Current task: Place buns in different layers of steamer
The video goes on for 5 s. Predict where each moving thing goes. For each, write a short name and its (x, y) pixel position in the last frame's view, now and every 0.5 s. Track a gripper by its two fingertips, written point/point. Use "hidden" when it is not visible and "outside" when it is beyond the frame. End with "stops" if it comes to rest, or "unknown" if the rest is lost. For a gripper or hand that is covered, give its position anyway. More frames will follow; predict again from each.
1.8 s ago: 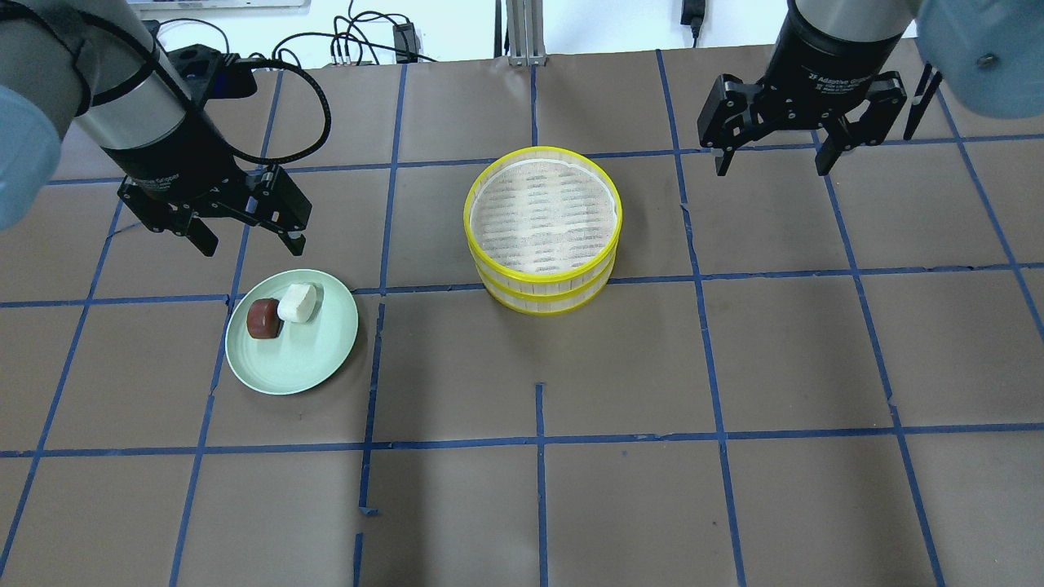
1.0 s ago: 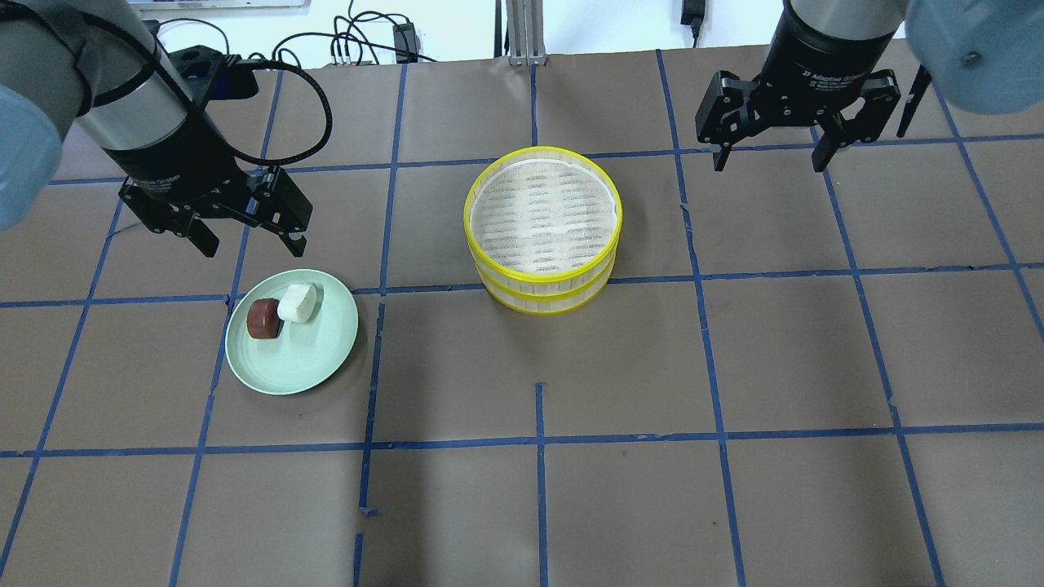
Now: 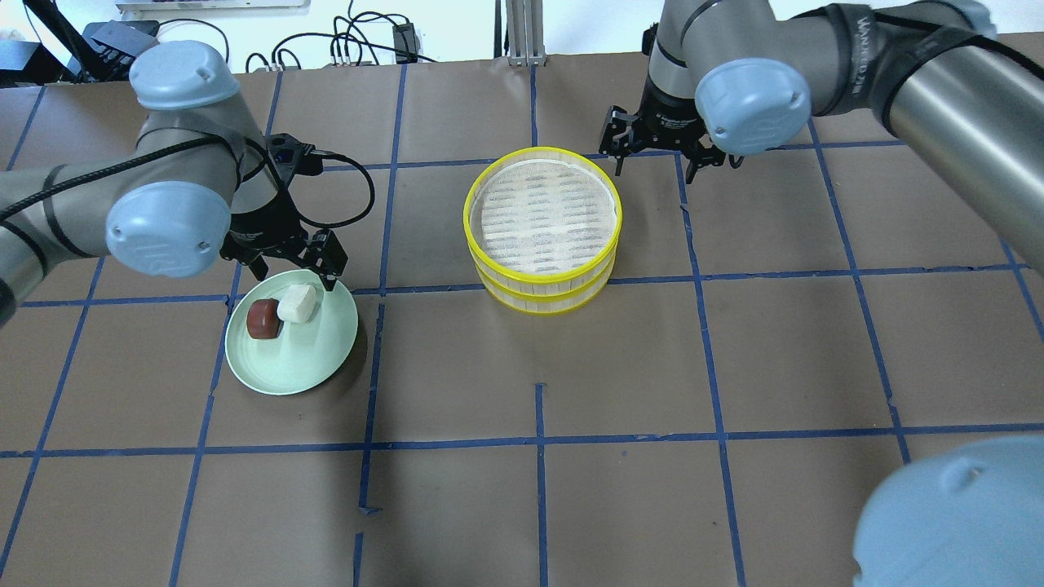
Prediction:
yellow-rimmed steamer layer: (543, 220) (543, 220) (552, 217) (573, 208) (631, 187) (657, 181) (659, 185) (659, 187) (658, 185) (657, 181) (648, 178)
white bun: (297, 302) (297, 302) (297, 302) (299, 295) (307, 269) (364, 238) (454, 214) (485, 209) (483, 208) (490, 209) (506, 212)
robot's left gripper: (271, 276)/(332, 286) (286, 269)/(341, 282) (273, 279)/(326, 293) (284, 298)/(321, 307) (302, 278)/(309, 279) (353, 226)/(359, 225) (466, 205)/(470, 204) (494, 216)/(521, 202) (459, 209)/(516, 193) (459, 205)/(516, 188) (429, 203)/(487, 192)
robot's right gripper: (612, 176)/(675, 184) (594, 213)/(641, 219) (617, 219)/(623, 220) (649, 210)/(655, 211) (723, 181)/(729, 182) (738, 179)/(745, 179) stops

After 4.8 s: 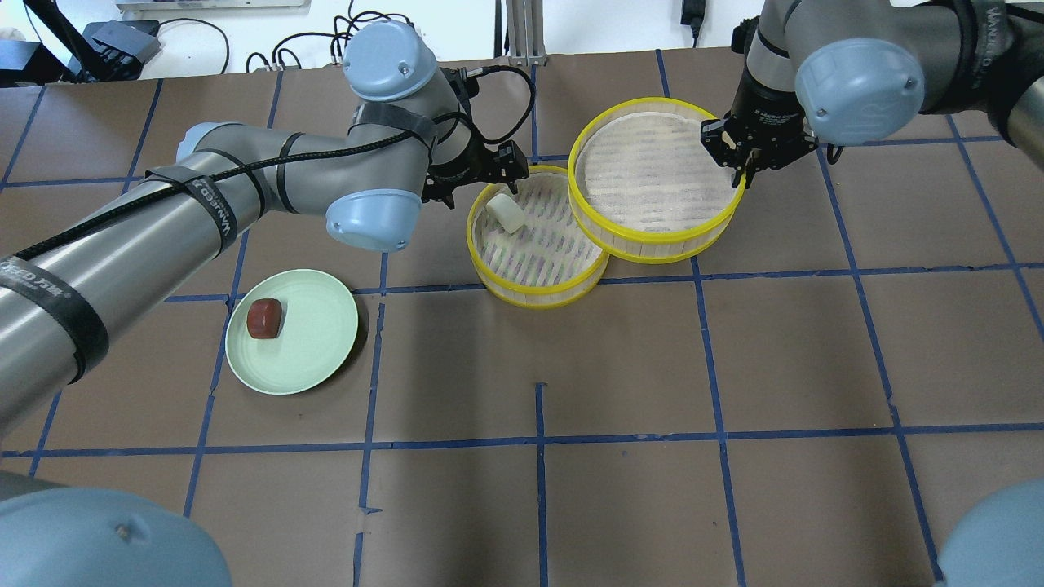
yellow-rimmed steamer layer: (656, 179) (632, 176) (596, 180) (537, 195) (535, 204) (537, 212) stops
reddish-brown bun: (264, 318) (264, 318) (264, 318) (264, 318) (264, 318) (267, 317) (275, 259) (354, 210) (445, 187) (495, 201) (536, 226)
robot's left gripper: (453, 203)/(510, 188) (362, 237)/(419, 231) (279, 317)/(334, 319) (241, 327)/(299, 332) (240, 320)/(296, 325) (263, 318)/(276, 320) (261, 260)/(267, 261) (350, 208)/(354, 207) (447, 184)/(450, 182) (479, 197)/(485, 192) (469, 210)/(516, 175)
robot's right gripper: (736, 182)/(742, 183) (716, 183)/(722, 184) (631, 205)/(637, 207) (608, 214)/(613, 216) (606, 223)/(611, 224) (608, 235)/(614, 237) (604, 238)/(610, 240) (616, 204)/(668, 212) (704, 152)/(785, 162) (731, 136)/(821, 147) (732, 139)/(822, 150)

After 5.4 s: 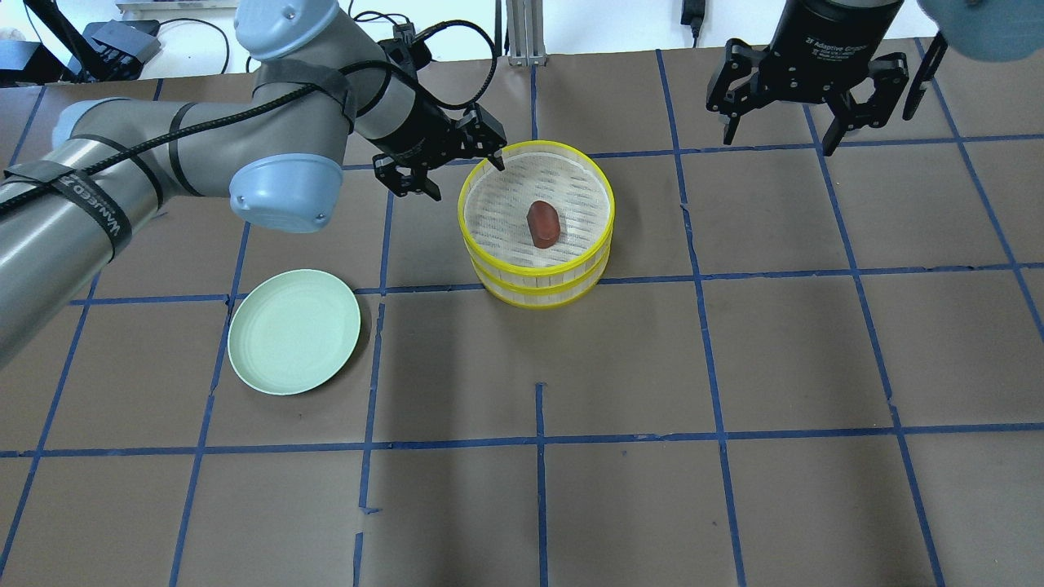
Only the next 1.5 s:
robot's left gripper: (443, 195)/(500, 166) (319, 191)/(380, 179) (228, 216)/(303, 213) (217, 225)/(294, 222)

